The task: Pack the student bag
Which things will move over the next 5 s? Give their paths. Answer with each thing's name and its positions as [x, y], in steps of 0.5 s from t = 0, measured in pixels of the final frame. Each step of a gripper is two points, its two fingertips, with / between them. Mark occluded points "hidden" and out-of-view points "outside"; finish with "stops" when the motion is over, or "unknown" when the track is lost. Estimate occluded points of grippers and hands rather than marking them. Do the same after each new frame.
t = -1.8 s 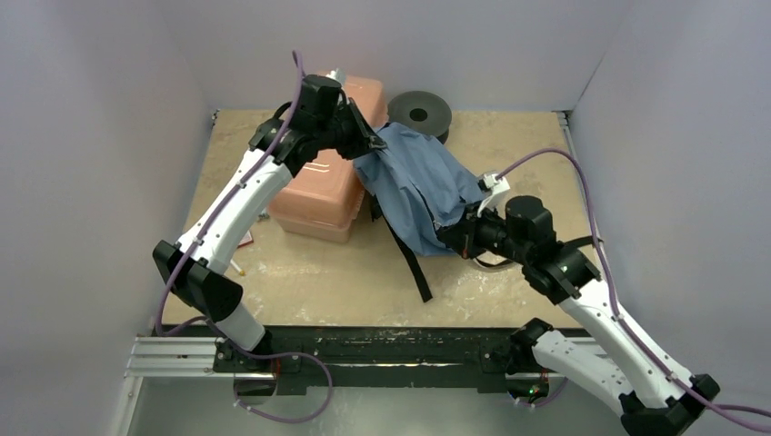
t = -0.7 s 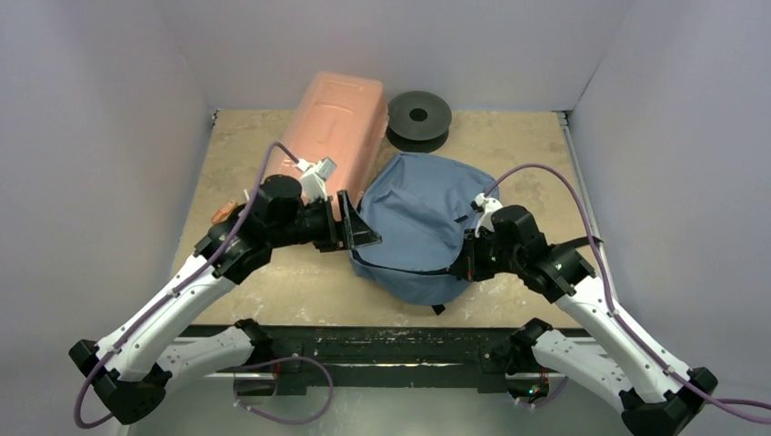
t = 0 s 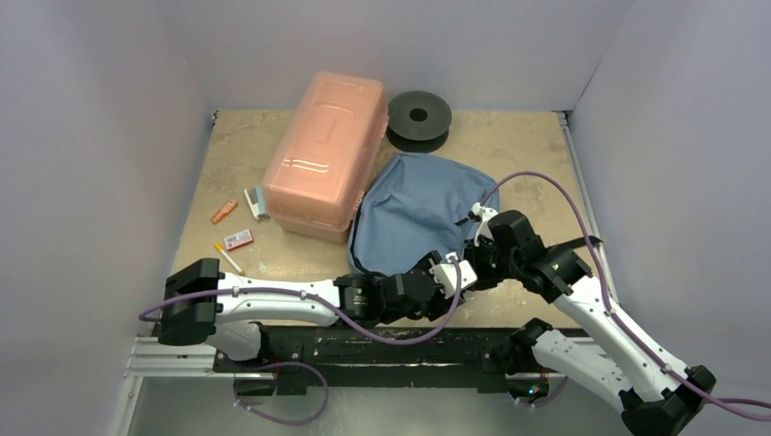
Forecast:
blue fabric backpack: [419, 225] [420, 228] [422, 230] [424, 240] [428, 251] [424, 254] stops
robot's left gripper: [442, 272]/[454, 294] [437, 290]/[437, 291] [437, 305]/[438, 306] [453, 330]/[456, 338] [401, 273]/[421, 286] [383, 279]/[403, 285] [383, 283]/[401, 289] [395, 281]/[413, 289] [352, 268]/[379, 271] [347, 280]/[373, 283] [368, 284]/[373, 285]
robot's right gripper: [455, 282]/[456, 282] [463, 287]/[464, 287] [481, 271]/[481, 271] [467, 219]/[488, 228] [465, 234]/[480, 244] [465, 238]/[466, 238] [435, 225]/[435, 225] [438, 222]/[450, 223] [437, 222]/[445, 223] [435, 226]/[447, 227] [443, 227]/[452, 228]

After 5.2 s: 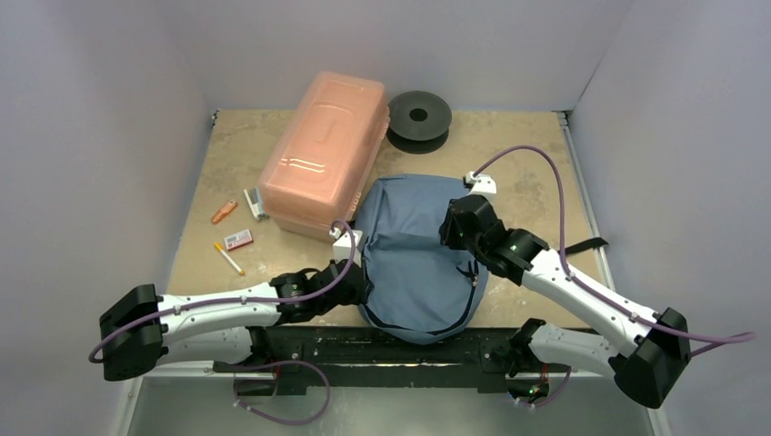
robot's right gripper: [441, 228]/[450, 229] [445, 231]/[452, 232] [438, 221]/[439, 221] [432, 218]/[436, 218] [446, 226]/[459, 227] [452, 229]/[455, 229] [457, 224]/[458, 224] [457, 223]/[457, 223] [441, 222]/[442, 222] [383, 223]/[384, 223] [376, 222]/[377, 222]

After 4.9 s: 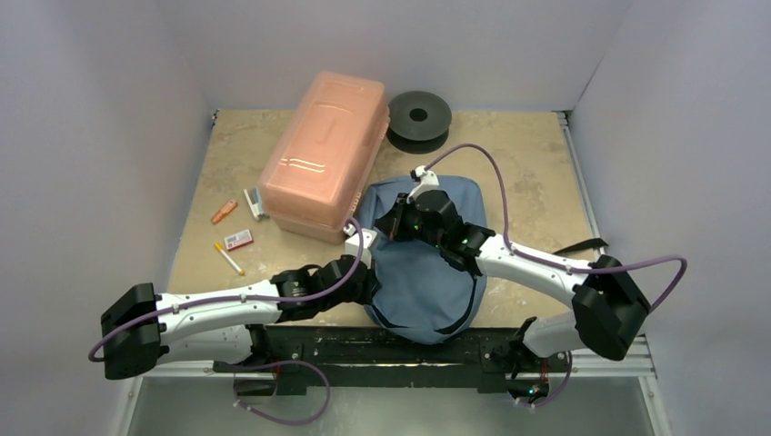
robot's left gripper: [380, 284]/[381, 284] [380, 284]/[381, 284] [382, 284]/[384, 284] [393, 275]/[394, 276] [394, 265]/[408, 271] [391, 249]/[407, 253] [295, 239]/[323, 238] [355, 230]/[373, 232] [210, 209]/[242, 186] [233, 245]/[241, 211] [241, 251]/[236, 222]
robot's right gripper: [376, 223]/[376, 223] [388, 225]/[406, 221] [427, 255]/[432, 254] [421, 259]/[433, 257] [412, 251]/[436, 253] [418, 219]/[429, 235] [420, 219]/[446, 222] [428, 250]/[443, 251] [429, 234]/[453, 228] [431, 239]/[456, 230] [434, 241]/[459, 232]

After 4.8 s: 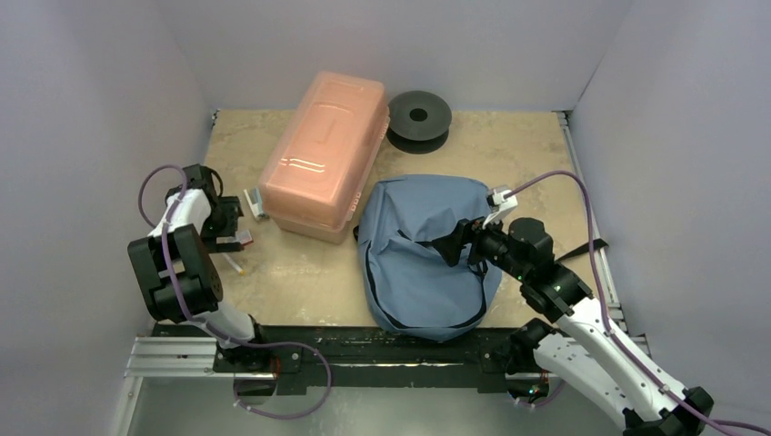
robot's left gripper: [242, 249]/[241, 217] [239, 254]/[233, 226] [242, 253]/[235, 230] [238, 244]/[235, 232] [243, 248]/[240, 228] [222, 214]/[226, 186] [218, 201]/[216, 174] [222, 198]/[216, 172] [238, 214]/[237, 189] [237, 200]/[248, 184] [247, 205]/[252, 198]
robot's right gripper: [433, 241]/[458, 231] [434, 241]/[459, 232] [435, 230]/[461, 221] [434, 220]/[460, 216] [425, 221]/[452, 216] [417, 229]/[440, 219] stops

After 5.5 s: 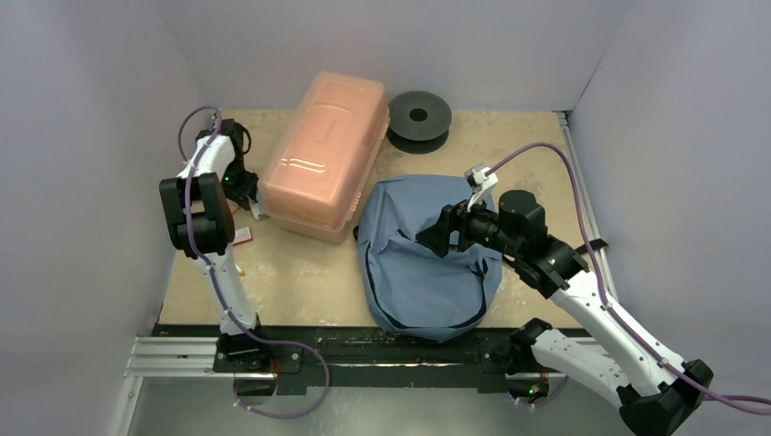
small light blue and white stapler: [257, 202] [257, 201] [255, 196] hidden hidden [235, 198] [235, 208] [229, 210] [244, 184] [251, 188] [251, 188]
robot's left gripper: [247, 209]/[253, 201] [252, 207]/[254, 201] [254, 202]/[255, 197] [259, 201]/[260, 197] [256, 198]/[256, 196] [229, 210]/[228, 208] [232, 227]/[232, 225] [213, 220]/[213, 218] [237, 184]/[239, 182] [250, 202]/[259, 190] [246, 194]/[251, 183]

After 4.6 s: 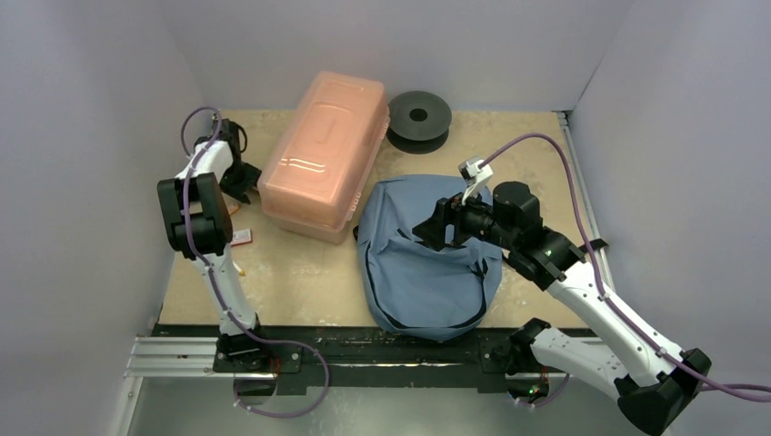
small light blue and white stapler: [252, 189] [251, 188] [249, 188] [246, 191] [235, 194] hidden [234, 200] [239, 211] [235, 193] [233, 183] hidden
robot's left gripper: [249, 202]/[257, 189] [245, 192]/[249, 183] [245, 196]/[246, 190] [231, 195]/[231, 194] [209, 195]/[209, 194] [194, 189]/[194, 188] [206, 207]/[206, 206] [224, 225]/[224, 224] [225, 208]/[224, 207] stops
robot's right gripper: [414, 228]/[436, 215] [415, 228]/[437, 215] [415, 228]/[437, 215] [414, 229]/[435, 215] [408, 233]/[429, 220] [401, 236]/[421, 224] [401, 233]/[422, 220] [401, 231]/[421, 219] [395, 229]/[416, 218] [393, 227]/[414, 215] [388, 234]/[408, 221]

